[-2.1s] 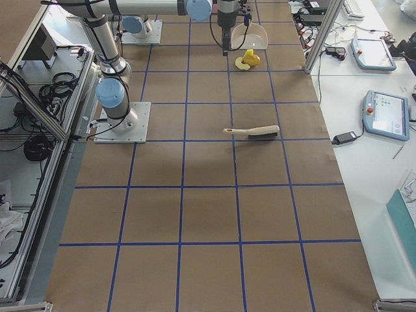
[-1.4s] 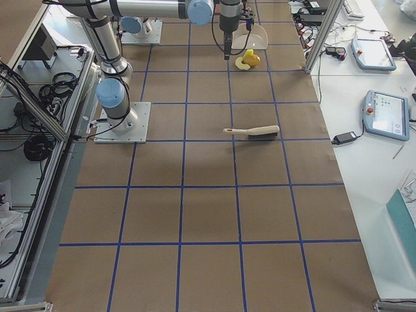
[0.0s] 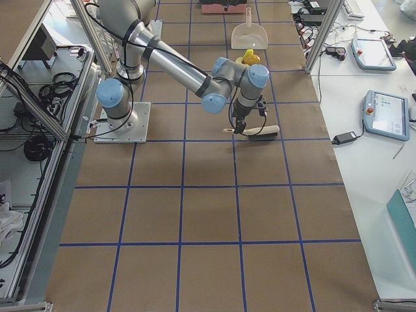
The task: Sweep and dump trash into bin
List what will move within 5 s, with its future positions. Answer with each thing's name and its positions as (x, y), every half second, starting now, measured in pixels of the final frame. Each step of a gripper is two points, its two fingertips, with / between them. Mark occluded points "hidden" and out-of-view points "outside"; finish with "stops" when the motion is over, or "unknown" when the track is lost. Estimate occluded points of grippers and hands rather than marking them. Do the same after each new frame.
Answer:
beige hand brush with black bristles: (255, 133) (255, 133) (255, 133) (255, 133) (255, 133) (257, 130) (256, 118) (251, 92) (246, 80) (239, 72) (232, 65)
robot's left gripper: (235, 5)/(226, 11) (243, 8)/(231, 11) (251, 8)/(238, 10) (256, 10)/(243, 12) (255, 9)/(242, 10) (252, 12)/(239, 13) (256, 13)/(243, 14) (254, 15)/(241, 15) (252, 17)/(241, 18) (253, 20)/(242, 20) (251, 20)/(244, 21)
robot's right gripper: (233, 118)/(235, 133) (231, 126)/(233, 140) (231, 129)/(233, 139) (229, 127)/(231, 137) (229, 128)/(231, 137) (230, 131)/(231, 135) (230, 120)/(231, 124) (226, 88)/(227, 91) (220, 66)/(220, 69) (211, 55)/(210, 57) (208, 53)/(208, 55)

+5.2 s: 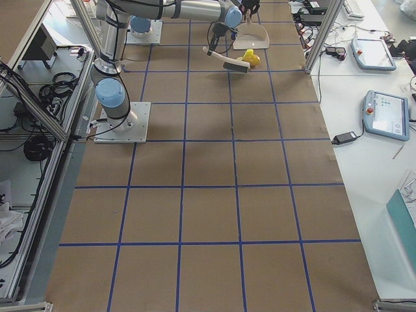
beige hand brush with black bristles: (230, 62) (232, 63) (234, 63) (234, 62) (238, 61) (241, 59) (242, 56) (242, 54) (242, 52) (242, 49) (242, 46)
yellow sponge: (249, 54) (249, 54) (249, 54) (249, 53) (247, 51) (247, 49) (250, 47) (251, 45) (253, 43) (254, 41) (255, 40)
orange-yellow lumpy food piece: (252, 60) (252, 60) (252, 60) (253, 59) (255, 57) (256, 55) (258, 54) (259, 52) (260, 50) (262, 49) (263, 48)
pale yellow curved peel: (241, 64) (242, 63) (242, 62) (242, 61) (243, 58) (244, 56) (245, 53) (246, 50) (247, 47) (247, 44) (247, 43)
robot's right gripper: (209, 53)/(208, 55) (213, 53)/(212, 55) (213, 54)/(212, 56) (213, 51)/(212, 54) (216, 51)/(216, 53) (219, 48)/(218, 51) (220, 47)/(219, 49) (220, 46)/(219, 48) (220, 43)/(219, 46) (221, 41)/(220, 44) (223, 38)/(222, 41)

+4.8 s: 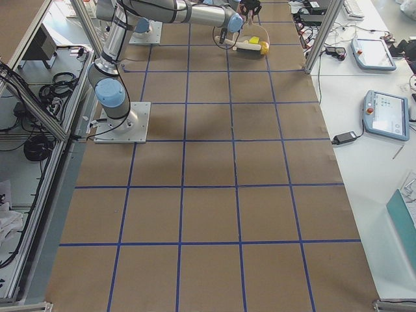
beige hand brush with black bristles: (242, 47) (242, 44) (242, 41) (241, 37) (242, 37) (248, 44) (256, 54) (262, 59) (262, 60) (256, 57) (252, 54)
robot's right gripper: (222, 40)/(221, 43) (222, 37)/(221, 40) (220, 35)/(220, 38) (219, 32)/(219, 35) (220, 33)/(220, 36) (227, 45)/(227, 48) (232, 51)/(232, 54) (238, 55)/(238, 58) (239, 58)/(238, 61) (232, 55)/(232, 58) (228, 52)/(228, 55)

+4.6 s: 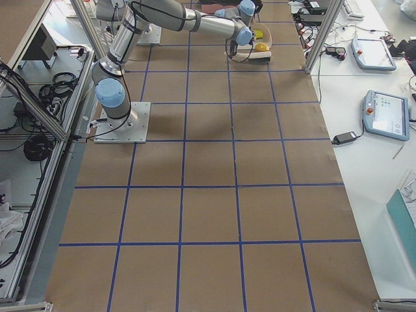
beige hand brush with black bristles: (255, 57) (252, 53) (249, 48) (248, 42) (247, 36) (247, 36) (253, 46) (263, 59) (260, 79) (258, 98) (256, 114)
beige dustpan: (253, 35) (253, 35) (253, 35) (253, 36) (253, 36) (253, 36) (254, 36) (256, 36) (254, 26) (253, 16) (252, 8)
yellow sponge: (257, 34) (257, 35) hidden hidden hidden hidden hidden (261, 38) (258, 26) (256, 15) (254, 6)
orange-yellow lumpy food piece: (261, 48) (263, 48) (264, 45) (265, 42) (266, 39) (265, 41) (266, 41) (266, 40) (264, 30) (262, 19) (261, 11)
pale yellow curved peel: hidden (250, 39) hidden hidden hidden hidden hidden (251, 40) (248, 30) (246, 20) (244, 12)
robot's left gripper: (254, 19)/(249, 20) (254, 20)/(249, 20) (254, 20)/(249, 21) (254, 21)/(249, 21) (254, 21)/(249, 21) (254, 21)/(249, 21) (254, 22)/(250, 22) (255, 21)/(250, 22) (256, 16)/(251, 16) (252, 6)/(247, 6) outside
robot's right gripper: (231, 54)/(231, 57) (227, 51)/(227, 54) (226, 46)/(225, 49) (223, 40)/(223, 43) (223, 32)/(223, 35) (222, 32)/(222, 35) (226, 38)/(226, 42) (236, 54)/(236, 57) (238, 77)/(238, 80) (231, 92)/(230, 96) (226, 111)/(226, 115)

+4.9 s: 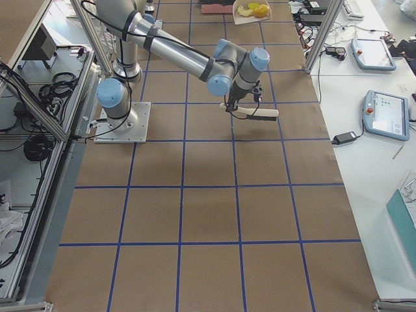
beige hand brush with black bristles: (256, 113) (256, 120) (255, 127) (255, 133) (254, 134) stops
robot's right gripper: (227, 107)/(227, 111) (227, 124)/(227, 129) (226, 131)/(227, 135) (226, 131)/(227, 135) (226, 131)/(226, 135) (225, 130)/(226, 136) (228, 120)/(229, 135) (228, 103)/(229, 118) (223, 82)/(222, 97) (236, 54)/(233, 69) (234, 38)/(231, 51)

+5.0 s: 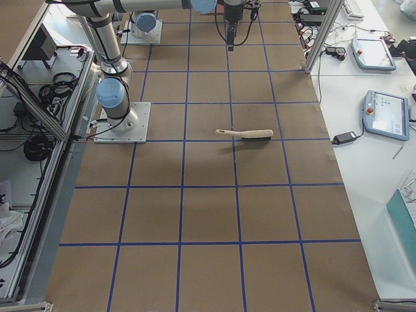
beige dustpan: hidden hidden (258, 11) (259, 29) (257, 39) (254, 45) (252, 42) (251, 39) stops
robot's left gripper: outside outside outside (254, 13)/(249, 14) (254, 27)/(249, 28) (255, 28)/(250, 28) (255, 20)/(250, 21) (252, 17)/(247, 18) (250, 19)/(245, 19) (251, 19)/(244, 19) (257, 12)/(246, 13)

